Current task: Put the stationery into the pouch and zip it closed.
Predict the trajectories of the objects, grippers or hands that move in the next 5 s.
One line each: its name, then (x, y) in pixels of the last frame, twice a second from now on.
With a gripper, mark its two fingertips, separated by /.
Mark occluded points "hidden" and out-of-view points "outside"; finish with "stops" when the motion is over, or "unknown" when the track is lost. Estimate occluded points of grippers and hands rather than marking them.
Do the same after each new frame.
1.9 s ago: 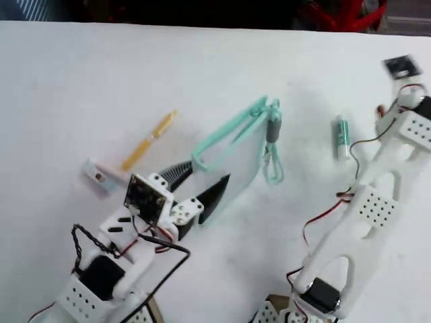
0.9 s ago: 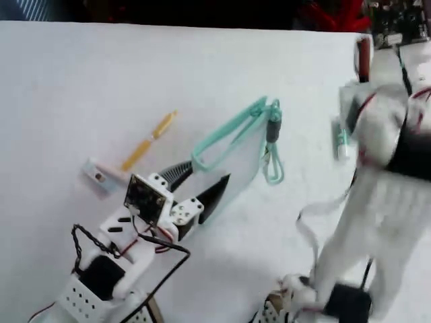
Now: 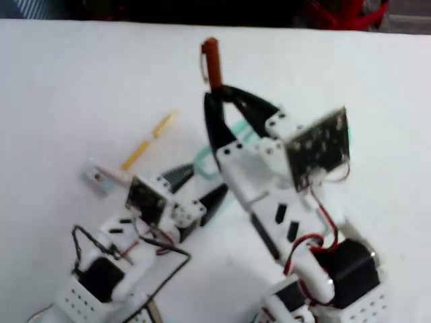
red pen: (215, 89) (213, 83) (205, 74) (206, 73) (211, 94) (219, 125) (206, 147) hidden hidden hidden hidden
left gripper: (197, 164)/(230, 182) (198, 164)/(230, 182) (197, 163)/(230, 181) (196, 163)/(229, 180) (195, 161)/(228, 177) (195, 161)/(228, 175) stops
right gripper: (207, 94)/(223, 85) (204, 88)/(220, 81) (198, 77)/(213, 70) (198, 75)/(213, 68) (202, 94)/(217, 87) (209, 124)/(224, 118) (204, 146)/(253, 112) (254, 125)/(302, 99) (317, 116)/(363, 104) (342, 125)/(380, 121) (335, 134)/(367, 132)

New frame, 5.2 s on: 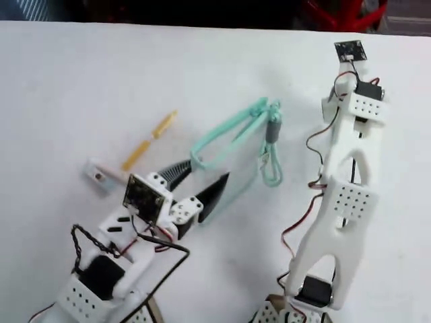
green and white glue stick: hidden hidden hidden hidden hidden hidden (257, 96) (226, 105) (207, 110) hidden hidden
right gripper: (332, 136)/(362, 135) (335, 136)/(351, 137) (344, 121)/(359, 122) (376, 63)/(397, 62) (380, 22)/(404, 20) (306, 44)/(329, 37) (232, 66)/(253, 54) (203, 78)/(222, 66) (189, 90)/(211, 76) (200, 100)/(233, 80) (218, 104)/(260, 82)

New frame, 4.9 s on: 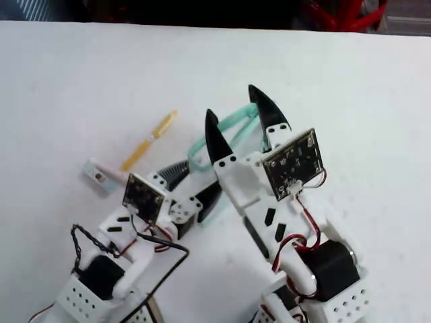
yellow pen: (150, 141) (150, 141) (150, 141) (150, 141) (150, 141) (150, 141) (150, 141) (150, 141) (155, 143) (128, 103) (91, 96)
left gripper: (193, 161)/(229, 173) (193, 161)/(229, 172) (193, 161)/(229, 172) (194, 161)/(230, 172) (162, 147)/(194, 159) (131, 133)/(159, 145) (118, 128)/(142, 140) (134, 134)/(152, 150) (144, 141)/(152, 149) (118, 106)/(124, 112) (79, 103)/(92, 109)
right gripper: (209, 109)/(250, 84) (255, 86)/(299, 71) (245, 110)/(292, 102) (256, 119)/(284, 111) (255, 119)/(278, 113) (255, 119)/(273, 115) (254, 119)/(269, 116) stops

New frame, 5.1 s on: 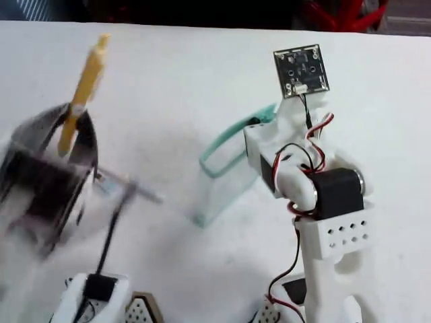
yellow pen: (83, 96) (157, 72) (228, 77) (237, 89) hidden hidden hidden hidden hidden hidden hidden
left gripper: (71, 104)/(86, 110) (156, 90)/(174, 97) (222, 89)/(237, 96) (230, 100)/(242, 107) (197, 108)/(215, 116) (145, 111)/(173, 119) (92, 113)/(129, 120) (71, 138)/(100, 139) (72, 172)/(93, 168) (78, 181)/(102, 167) (83, 186)/(106, 170)
right gripper: (253, 119)/(267, 117) (251, 114)/(265, 113) (251, 114)/(265, 113) (255, 114)/(269, 113) (258, 113)/(272, 112) stops

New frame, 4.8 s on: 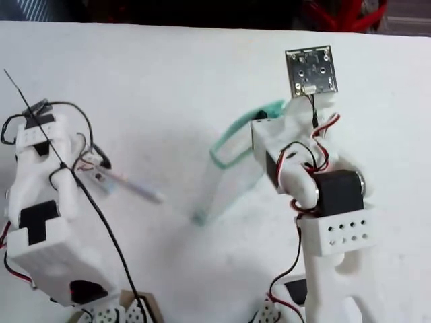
light blue eraser: (99, 177) (95, 184) (98, 169) (103, 129) (139, 94) (203, 104) (227, 110) (229, 112) (237, 121) hidden hidden
pastel pink and blue pen: (127, 182) (121, 191) (116, 197) (115, 198) (115, 198) hidden (115, 198) (115, 198) hidden (115, 198) (115, 198)
left gripper: (82, 185)/(108, 167) (86, 188)/(102, 174) (87, 165)/(102, 157) (93, 123)/(109, 118) (135, 88)/(150, 92) (193, 91)/(211, 98) (219, 97)/(236, 107) (220, 103)/(236, 112) (229, 116)/(244, 126) (219, 121)/(252, 141) (139, 120)/(175, 135)

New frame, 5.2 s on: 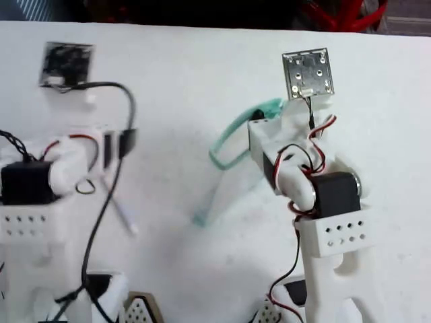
pastel pink and blue pen: (115, 198) (115, 198) (115, 198) (115, 198) (113, 200) (111, 203) (120, 159) (132, 104) (183, 76) (236, 77) (246, 87)
left gripper: (101, 120)/(135, 131) (85, 160)/(121, 156) (85, 176)/(120, 167) (88, 186)/(122, 174) (90, 185)/(113, 176) (91, 183)/(105, 177) (105, 142)/(120, 139) (122, 91)/(142, 92) (175, 62)/(197, 69) (230, 61)/(251, 70) (242, 70)/(261, 79)

